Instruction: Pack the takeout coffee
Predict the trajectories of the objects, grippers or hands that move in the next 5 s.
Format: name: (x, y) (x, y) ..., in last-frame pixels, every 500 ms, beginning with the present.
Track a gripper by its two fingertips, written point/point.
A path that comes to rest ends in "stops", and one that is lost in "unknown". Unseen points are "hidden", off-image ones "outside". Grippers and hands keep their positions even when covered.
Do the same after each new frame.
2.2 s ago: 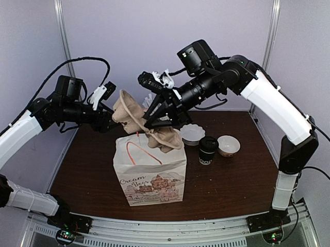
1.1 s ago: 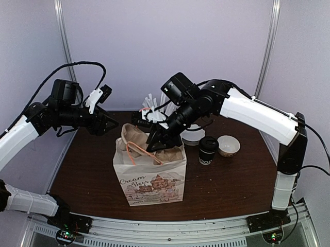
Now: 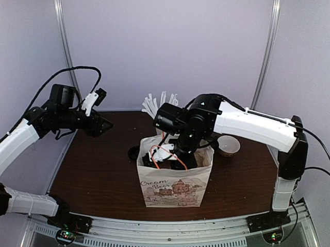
white paper bag with orange handles: (175, 171) (182, 172) (187, 173) (187, 167) (186, 161) (194, 156) (205, 164) (208, 165) (206, 162) (205, 160) (198, 158)
brown pulp cup carrier: (177, 168) hidden hidden hidden hidden (201, 165) (207, 175) hidden hidden hidden hidden
robot's left gripper: (103, 117)/(112, 125) (104, 118)/(113, 126) (104, 119)/(113, 126) (105, 119)/(114, 126) (122, 112)/(128, 122) (153, 113)/(157, 125) (179, 114)/(179, 130) (188, 117)/(191, 131) (186, 116)/(191, 130) (206, 109)/(208, 115) (200, 114)/(200, 114)
robot's right gripper: (175, 173)/(174, 167) (187, 181)/(185, 176) (186, 189)/(185, 184) (186, 193)/(184, 179) (188, 180)/(184, 162) (192, 173)/(187, 155) (193, 179)/(187, 162) (207, 169)/(200, 150) (209, 158)/(203, 139) (213, 142)/(210, 125) (230, 109)/(232, 92)

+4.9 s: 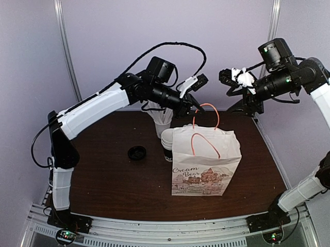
white paper bag with orange handles: (204, 160) (164, 155) (145, 165) (148, 176) (153, 189) (149, 172) (137, 161) stops
brown pulp cup carrier: hidden (163, 162) (144, 170) (146, 176) (148, 181) (146, 179) hidden hidden hidden hidden hidden
robot's left gripper: (204, 114)/(204, 114) (159, 118)/(159, 118) (145, 141)/(145, 141) (152, 169)/(152, 169) (155, 174)/(155, 174) (144, 128)/(144, 128) (132, 120)/(141, 130) (115, 113)/(128, 126) (110, 119)/(125, 133) stops
robot's right gripper: (228, 111)/(228, 95) (228, 107)/(231, 93) (222, 110)/(226, 97) (219, 115)/(222, 102) (218, 119)/(221, 107) (208, 142)/(203, 125) (186, 145)/(183, 129) (210, 135)/(211, 123) (211, 144)/(215, 129) (211, 150)/(214, 136) (210, 148)/(213, 135)

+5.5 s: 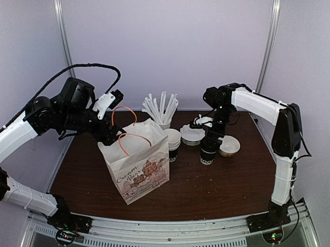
white paper bag with orange handles: (136, 161) (136, 161) (136, 161) (136, 161) (136, 161) (139, 161) (149, 161) (158, 157) (164, 161) (159, 163) (148, 161)
brown pulp cup carrier: hidden hidden hidden hidden hidden hidden (150, 170) (156, 166) (160, 167) (156, 170) hidden
black lidded coffee cup: (208, 150) (209, 150) (210, 151) (212, 143) (209, 122) (194, 107) (191, 101) (196, 104) (200, 109) (210, 115) (216, 118)
robot's left gripper: (110, 119)/(125, 133) (110, 120)/(124, 133) (109, 119)/(124, 133) (103, 113)/(120, 128) (119, 121)/(128, 129) (136, 124)/(136, 124) (151, 120)/(151, 120) (164, 114)/(164, 114) (170, 111)/(170, 111) (170, 118)/(170, 118) (130, 119)/(141, 124)
robot's right gripper: (210, 149)/(213, 137) (211, 149)/(213, 138) (210, 149)/(213, 138) (217, 138)/(220, 125) (218, 125)/(221, 111) (204, 113)/(204, 94) (209, 106)/(207, 86) (217, 111)/(212, 90) (221, 111)/(216, 88) (229, 119)/(225, 98) (230, 120)/(230, 103)

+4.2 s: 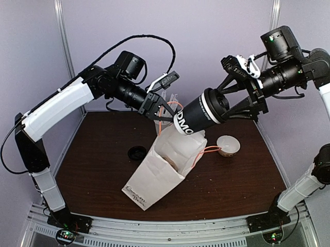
white paper bag with orange handles: (166, 166) (152, 161) (145, 161) (138, 161) (137, 161) (143, 161) (153, 162) (155, 163) (148, 162) (140, 160) (134, 160)
brown pulp cup carrier: (161, 170) (152, 170) hidden hidden hidden hidden hidden hidden hidden (137, 167) (135, 167)
black lidded coffee cup: (201, 111) (217, 119) (215, 117) (214, 115) (213, 115) (210, 116) (201, 119) (184, 130) (170, 142) (170, 144) (166, 142)
robot's left gripper: (177, 120)/(177, 120) (148, 118)/(148, 118) (120, 126)/(134, 132) (116, 132)/(123, 136) (128, 131)/(128, 131) (138, 137)/(139, 137) (159, 140)/(160, 142) (155, 130)/(159, 140) (145, 117)/(152, 131) (145, 112)/(155, 124) (137, 119)/(149, 128)
robot's right gripper: (222, 116)/(217, 94) (232, 123)/(230, 104) (227, 119)/(228, 101) (224, 118)/(225, 101) (224, 120)/(225, 103) (225, 117)/(227, 101) (227, 110)/(226, 91) (196, 137)/(191, 116) (179, 148)/(174, 127) (179, 151)/(174, 130) (176, 147)/(171, 125)

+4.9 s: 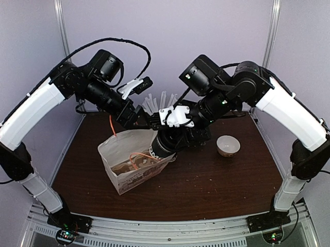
white paper bag with orange handles: (135, 160) (131, 161) (130, 161) (136, 163) (141, 165) (141, 165) (141, 167) (141, 171) (145, 177) (147, 177) (144, 174)
black lidded coffee cup: (167, 142) (161, 144) (160, 142) (160, 141) (159, 141) (159, 141) (161, 151) (157, 161) (147, 167) (142, 166) (151, 169)
robot's left gripper: (139, 118)/(151, 127) (125, 125)/(132, 130) (121, 141)/(130, 145) (125, 151)/(128, 151) (139, 132)/(139, 130) (117, 123)/(124, 131) (101, 124)/(115, 139) (106, 145)/(122, 150) (128, 148)/(140, 151) (139, 152)/(148, 155) (137, 147)/(147, 151)
robot's right gripper: (176, 147)/(172, 126) (170, 148)/(166, 127) (169, 146)/(165, 126) (168, 146)/(165, 125) (168, 146)/(165, 125) (169, 146)/(165, 125) (169, 154)/(164, 134) (166, 166)/(159, 145) (156, 173)/(147, 151) (150, 173)/(141, 151) (160, 177)/(150, 157)

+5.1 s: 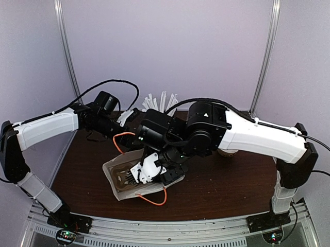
white paper bag with orange handles: (142, 173) (143, 174) (143, 175) (143, 174) (142, 173) (141, 170) (139, 166) (140, 173) (143, 182) (145, 178) (146, 178)
brown pulp cup carrier: (138, 172) (138, 172) (139, 173) (138, 173) (138, 172) (137, 172) (137, 171) (138, 180) hidden hidden hidden
robot's left gripper: (132, 141)/(143, 145) (133, 139)/(144, 143) (135, 148)/(145, 150) (138, 149)/(146, 151) (141, 150)/(147, 152) (141, 149)/(147, 150) (136, 146)/(144, 149) (116, 134)/(126, 137) (115, 135)/(126, 137) (115, 136)/(125, 139) (111, 128)/(120, 134)
robot's right gripper: (162, 177)/(152, 157) (164, 176)/(153, 159) (166, 178)/(154, 162) (160, 172)/(149, 156) (157, 172)/(147, 156) (157, 171)/(147, 156) (153, 171)/(145, 155) (158, 180)/(151, 163) (164, 189)/(156, 173) (166, 187)/(159, 172) (164, 189)/(158, 174)

